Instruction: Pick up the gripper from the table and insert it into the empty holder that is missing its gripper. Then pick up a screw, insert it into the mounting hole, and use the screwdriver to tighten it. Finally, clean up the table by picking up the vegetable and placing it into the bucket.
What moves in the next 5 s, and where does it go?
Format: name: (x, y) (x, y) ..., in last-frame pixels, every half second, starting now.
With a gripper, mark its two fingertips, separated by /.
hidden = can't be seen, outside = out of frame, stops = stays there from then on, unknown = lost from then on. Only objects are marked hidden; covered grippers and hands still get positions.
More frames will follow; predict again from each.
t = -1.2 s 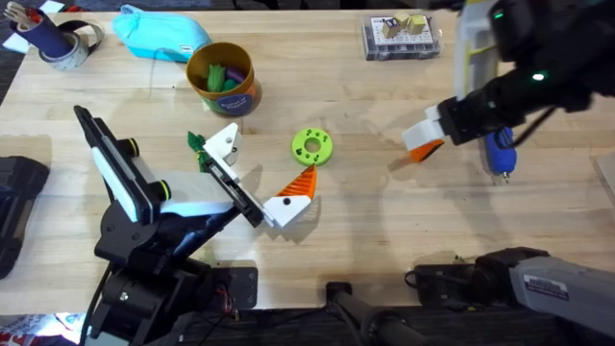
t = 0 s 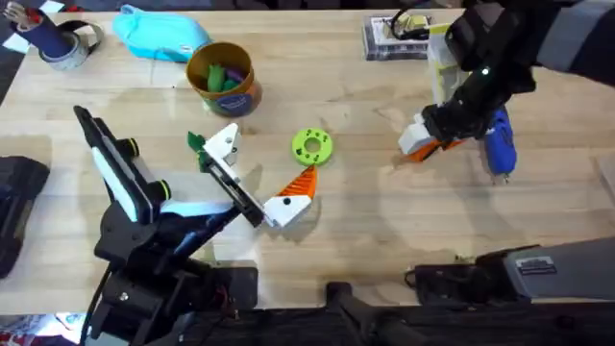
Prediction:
loose orange gripper finger: (430, 148) (432, 147) (398, 110) (322, 108) (277, 126) (267, 133) (258, 139) (254, 138) stops
robot's right gripper: (411, 155)/(442, 148) (431, 148)/(431, 148) (402, 80)/(402, 80) (320, 117)/(320, 117) (281, 123)/(281, 123) (267, 143)/(267, 143) (261, 137)/(261, 137) (255, 136)/(255, 136) (243, 143)/(243, 143) (243, 140)/(243, 140) (239, 136)/(244, 143)

